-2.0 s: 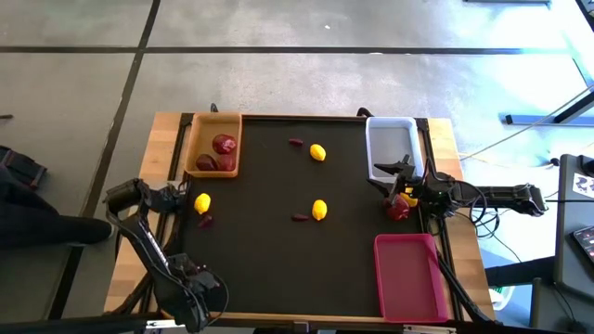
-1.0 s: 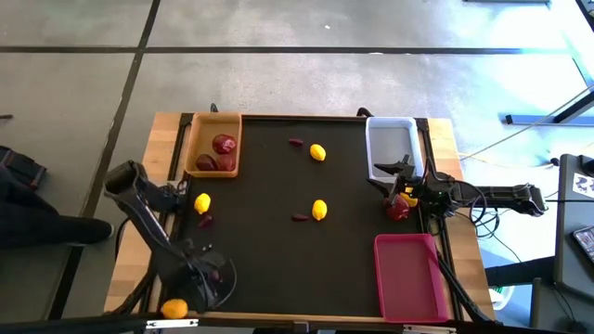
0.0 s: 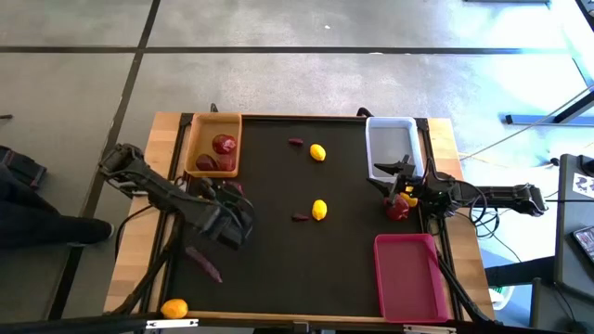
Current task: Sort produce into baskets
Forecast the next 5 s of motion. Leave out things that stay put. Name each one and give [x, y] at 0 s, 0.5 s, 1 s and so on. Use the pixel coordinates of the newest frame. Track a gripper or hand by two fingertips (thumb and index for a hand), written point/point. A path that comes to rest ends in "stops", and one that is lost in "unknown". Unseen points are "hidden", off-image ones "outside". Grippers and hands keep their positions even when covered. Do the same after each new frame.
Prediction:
dark red apple: [232, 191] [223, 158] [221, 148] [218, 148] [213, 148] [209, 148] stops
left gripper: [234, 179]/[228, 203] [223, 146]/[223, 170] [220, 136]/[223, 161] [216, 136]/[220, 160] [212, 136]/[216, 161] [208, 136]/[212, 161] [207, 135]/[212, 163] [213, 142]/[216, 171] [232, 159]/[229, 189] [238, 165]/[233, 194] [238, 165]/[233, 195]
right gripper: [373, 165]/[366, 179] [377, 160]/[368, 173] [377, 160]/[368, 173] [377, 161]/[368, 173] [377, 161]/[368, 173] [377, 161]/[368, 173] [377, 161]/[368, 174] [379, 163]/[372, 178] [383, 169]/[382, 185] [388, 177]/[387, 193] [394, 187]/[393, 209]

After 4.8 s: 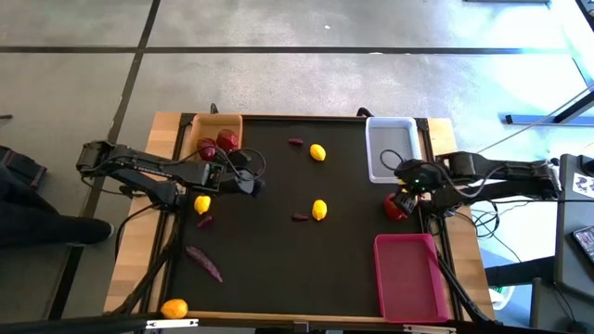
red-yellow apple: [396, 207] [396, 207] [398, 205] [392, 199] [370, 184] [345, 173] [325, 172] [308, 184] [291, 193] [267, 198] [242, 204]
yellow lemon: [319, 210] [319, 210] [319, 210] [319, 210] [319, 210] [319, 210] [319, 210] [329, 208] [378, 200] [393, 201] [392, 202]
small purple sweet potato: [300, 218] [300, 218] [300, 218] [300, 218] [300, 218] [300, 218] [300, 218] [294, 224] [264, 251] [247, 268] [241, 274]
left gripper: [238, 165]/[233, 195] [238, 165]/[233, 195] [238, 165]/[233, 195] [238, 165]/[233, 195] [249, 165]/[255, 187] [270, 165]/[282, 185] [287, 168]/[291, 195] [299, 174]/[300, 203] [302, 178]/[308, 202] [283, 181]/[293, 201] [256, 187]/[262, 207]
right gripper: [394, 186]/[392, 203] [394, 190]/[394, 217] [398, 191]/[394, 219] [394, 186]/[390, 214] [371, 173]/[372, 197] [347, 162]/[347, 186] [329, 161]/[327, 185] [315, 171]/[316, 192] [313, 176]/[314, 193] [325, 176]/[322, 193] [336, 174]/[330, 194]

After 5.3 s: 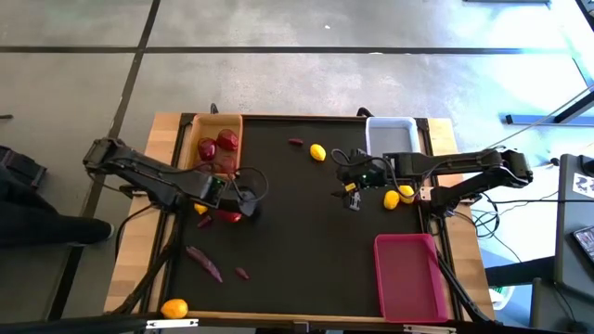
red-yellow apple: [229, 210] [239, 199] [252, 197] [255, 194] [254, 193] hidden hidden hidden [246, 191] [249, 193] [253, 195]
left gripper: [243, 192]/[238, 218] [245, 184]/[232, 211] [253, 179]/[243, 207] [260, 176]/[255, 207] [262, 177]/[261, 210] [259, 177]/[263, 212] [258, 176]/[266, 210] [258, 176]/[266, 211] [252, 178]/[263, 209] stops

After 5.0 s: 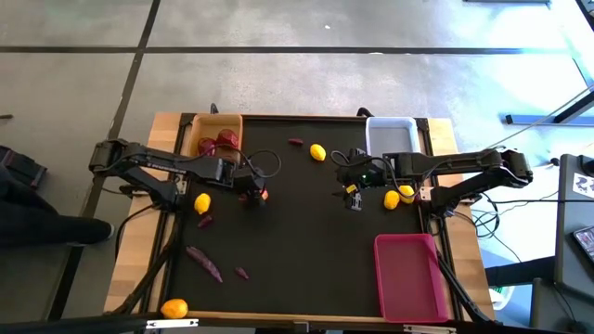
red-yellow apple: [253, 195] [254, 198] [254, 195] [244, 178] [231, 148] [213, 130] [212, 126] [211, 129] stops
left gripper: [251, 182]/[260, 206] [254, 185]/[268, 211] [252, 183]/[264, 208] [241, 166]/[251, 190] [227, 136]/[237, 161] [208, 119]/[221, 140] [205, 116]/[219, 137] [203, 118]/[219, 140] [203, 118]/[220, 141] [207, 124]/[222, 150] [217, 141]/[223, 170]

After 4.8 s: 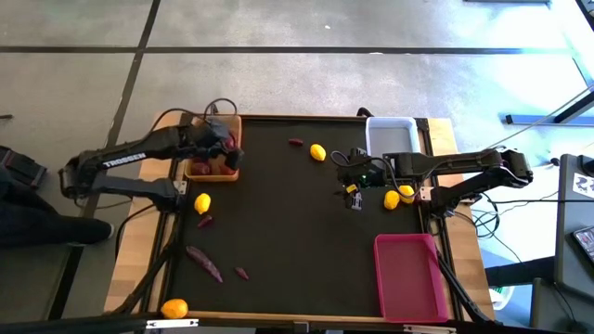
yellow lemon: [202, 203] [202, 203] [202, 203] [202, 203] [202, 203] [205, 206] [226, 206] [253, 205] [284, 204] [300, 210] [311, 216]
left gripper: [214, 133]/[224, 161] [222, 154]/[223, 184] [215, 173]/[209, 202] [211, 187]/[202, 215] [209, 191]/[200, 218] [209, 197]/[202, 216] [229, 198]/[224, 215] [254, 197]/[251, 214] [285, 197]/[282, 212] [300, 202]/[297, 218] [310, 210]/[307, 224]
right gripper: [337, 174]/[333, 193] [337, 174]/[333, 193] [336, 174]/[332, 192] [336, 173]/[331, 192] [336, 173]/[331, 192] [336, 173]/[331, 192] [336, 178]/[333, 198] [337, 183]/[335, 205] [334, 199]/[335, 221] [325, 196]/[328, 222] [310, 205]/[315, 227]

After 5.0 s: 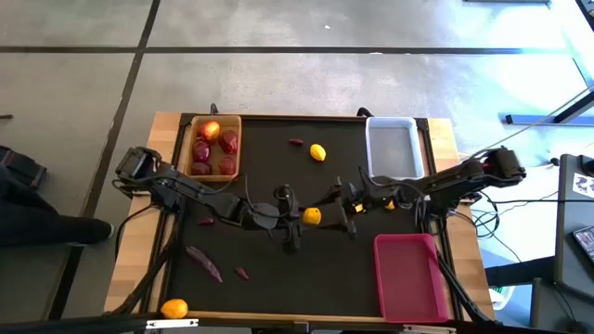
yellow lemon: [311, 216] [311, 216] [319, 208] [348, 171] [371, 150] [379, 152] [379, 158] stops
right gripper: [310, 205]/[315, 227] [312, 209]/[314, 223] [320, 201]/[322, 215] [348, 164]/[347, 177] [371, 144]/[369, 156] [380, 145]/[375, 158] [381, 152]/[375, 165] [380, 147]/[369, 167] [362, 140]/[351, 154] [339, 140]/[330, 155] [326, 142]/[318, 160]
hand on the left: outside outside outside outside outside [9, 187]/[24, 203] [34, 95]/[46, 99] outside outside outside outside

